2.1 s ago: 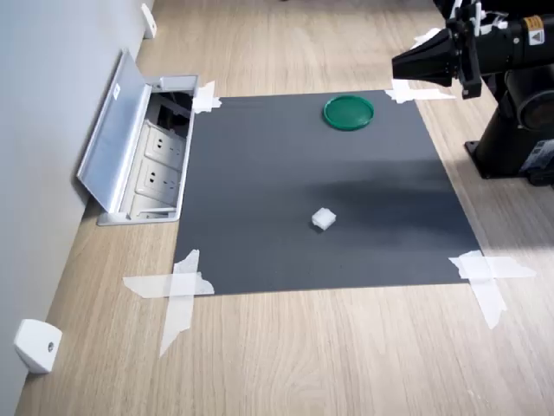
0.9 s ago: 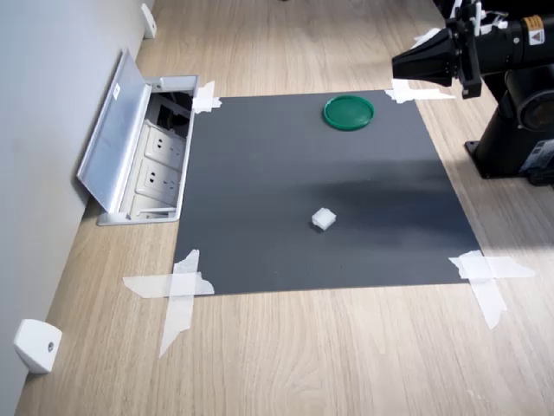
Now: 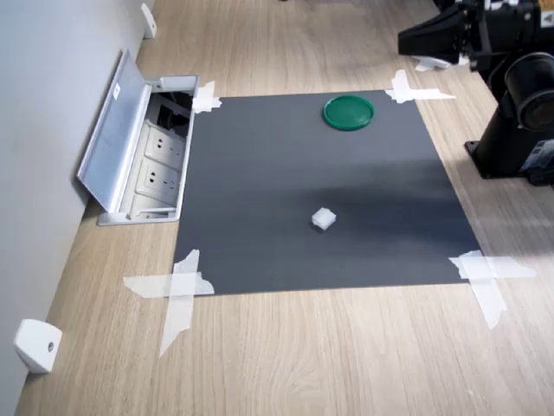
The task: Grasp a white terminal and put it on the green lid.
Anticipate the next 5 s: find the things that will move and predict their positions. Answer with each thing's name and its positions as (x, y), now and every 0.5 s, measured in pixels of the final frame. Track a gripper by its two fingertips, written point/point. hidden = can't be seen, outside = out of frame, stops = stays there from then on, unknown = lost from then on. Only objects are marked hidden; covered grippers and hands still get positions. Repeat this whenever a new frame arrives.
black robot gripper: (399, 40)/(400, 48) (373, 48)/(377, 55) (360, 83)/(365, 88) (347, 120)/(358, 131) (334, 159)/(356, 181) (326, 175)/(347, 198) (318, 188)/(338, 213) (318, 199)/(338, 226) (319, 200)/(340, 227) (316, 202)/(335, 229) (312, 206)/(330, 232)

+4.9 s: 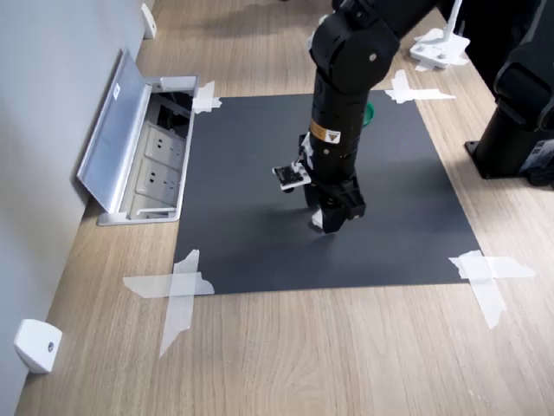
white terminal block: (324, 218) (324, 218) (332, 213) (330, 140) (357, 106) (353, 100) (351, 101) stops
black robot gripper: (312, 205)/(330, 231) (312, 207)/(328, 232) (319, 208)/(330, 224) (320, 136)/(328, 149) (350, 102)/(354, 113) (347, 95)/(351, 106) (346, 96)/(348, 107) (345, 91)/(348, 104) (334, 57)/(337, 68) (340, 11)/(342, 19) (380, 22)/(380, 31)

